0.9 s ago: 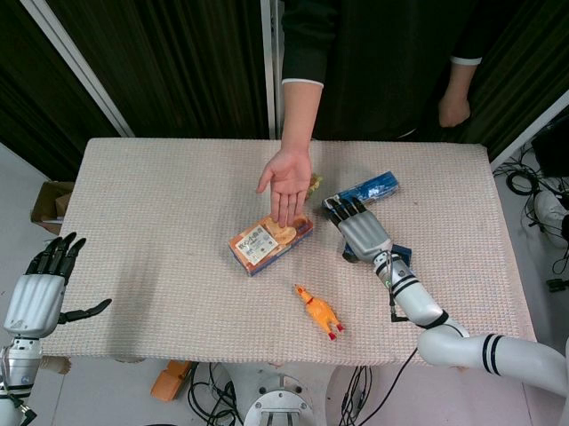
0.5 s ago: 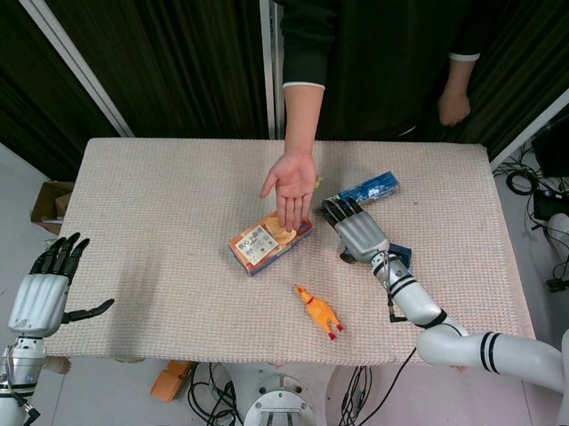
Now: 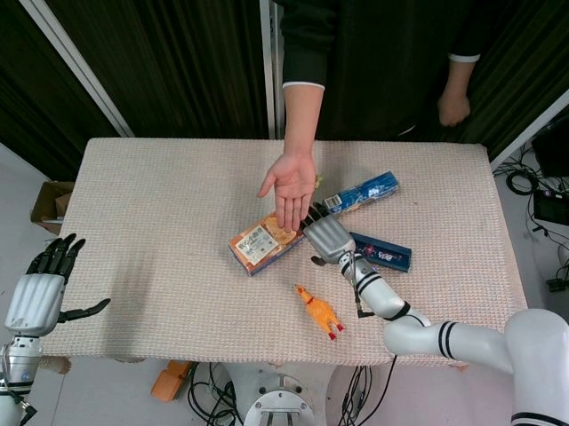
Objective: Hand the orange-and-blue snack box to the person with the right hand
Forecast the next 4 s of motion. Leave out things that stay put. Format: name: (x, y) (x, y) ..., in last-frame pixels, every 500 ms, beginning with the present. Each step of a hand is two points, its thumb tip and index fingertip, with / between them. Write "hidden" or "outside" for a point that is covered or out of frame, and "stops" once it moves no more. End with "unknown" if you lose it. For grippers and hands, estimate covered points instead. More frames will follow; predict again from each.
orange-and-blue snack box: (271, 241) (265, 239) (256, 239) (244, 248) (232, 239) (280, 192) (317, 168) (314, 166) (313, 165)
right robot hand: (312, 258)/(298, 218) (287, 253)/(264, 216) (270, 252)/(243, 216) (259, 263)/(229, 229) (249, 256)/(217, 219) (291, 214)/(270, 167) (323, 191)/(310, 141) (338, 204)/(323, 150) (448, 281)/(451, 225)
human hand on the left: (259, 196)/(281, 227) (260, 195)/(282, 227) (264, 190)/(287, 221) (275, 174)/(296, 203) (273, 170)/(295, 199) (266, 170)/(294, 203) (266, 170)/(301, 207) stops

